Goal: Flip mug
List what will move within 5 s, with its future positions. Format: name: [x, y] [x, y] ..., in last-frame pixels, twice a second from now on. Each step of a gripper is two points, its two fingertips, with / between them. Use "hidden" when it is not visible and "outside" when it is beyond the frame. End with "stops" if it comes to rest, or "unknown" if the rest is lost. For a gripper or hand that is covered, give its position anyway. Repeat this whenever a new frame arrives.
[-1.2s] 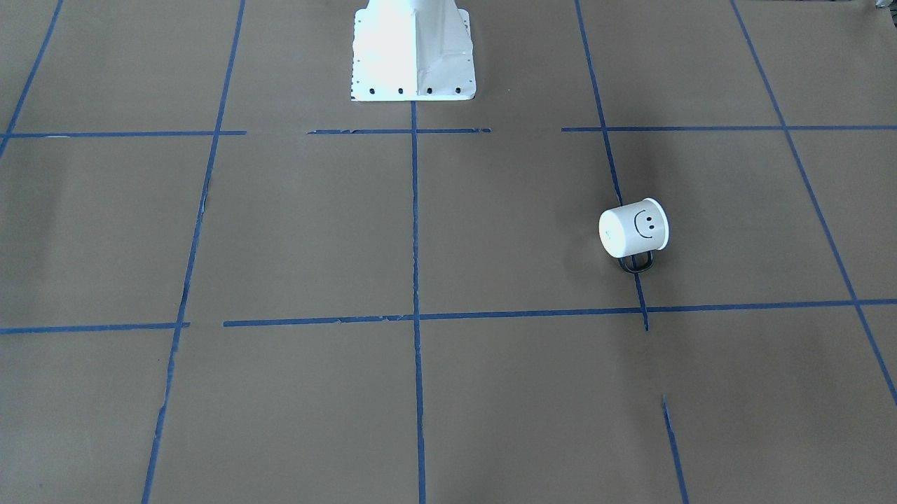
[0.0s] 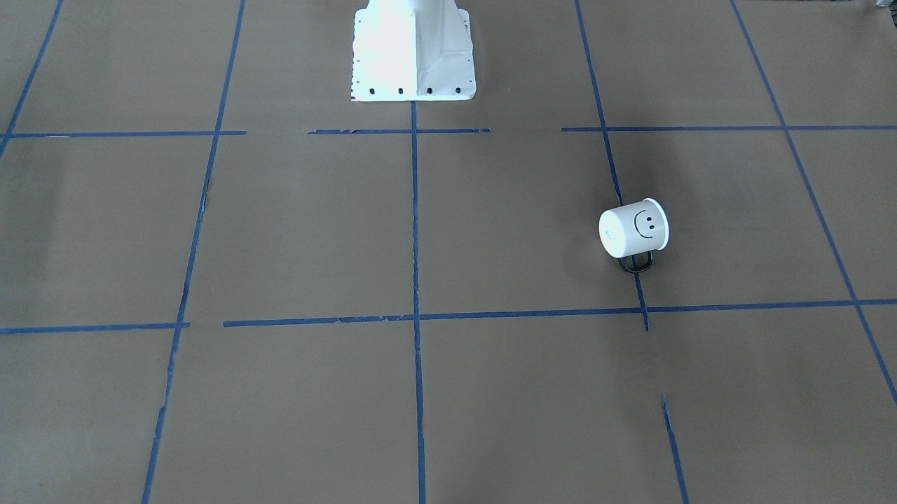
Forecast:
white smiley mug: [634, 231] [634, 231] [634, 231] [634, 231] [634, 231] [626, 233] [615, 235] [605, 238] [598, 243] [547, 233] [490, 222]
robot's left gripper: outside outside/[855, 224] [795, 212]/[757, 203] [717, 197]/[697, 185] [678, 218]/[668, 202] [651, 227]/[642, 210] [618, 223]/[613, 213] [604, 225]/[604, 224] [583, 231]/[582, 230] [535, 219]/[533, 219] [466, 209]/[462, 210]

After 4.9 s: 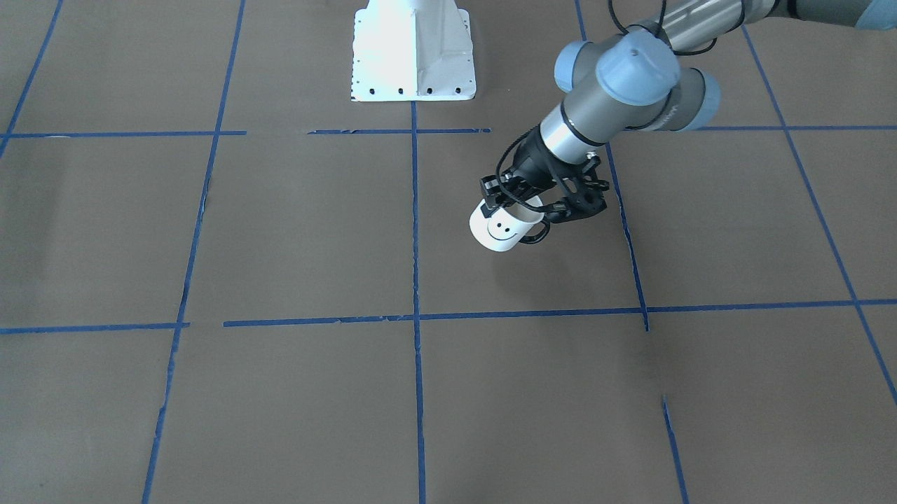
white smiley mug: [506, 224] [447, 217] [422, 214] [416, 214] stops
robot's left gripper: [486, 214]/[483, 214] [419, 211]/[415, 212] [396, 210]/[392, 211] [414, 203]/[383, 210] [475, 178]/[422, 180] [658, 208]/[603, 201] outside/[843, 194] outside outside stops

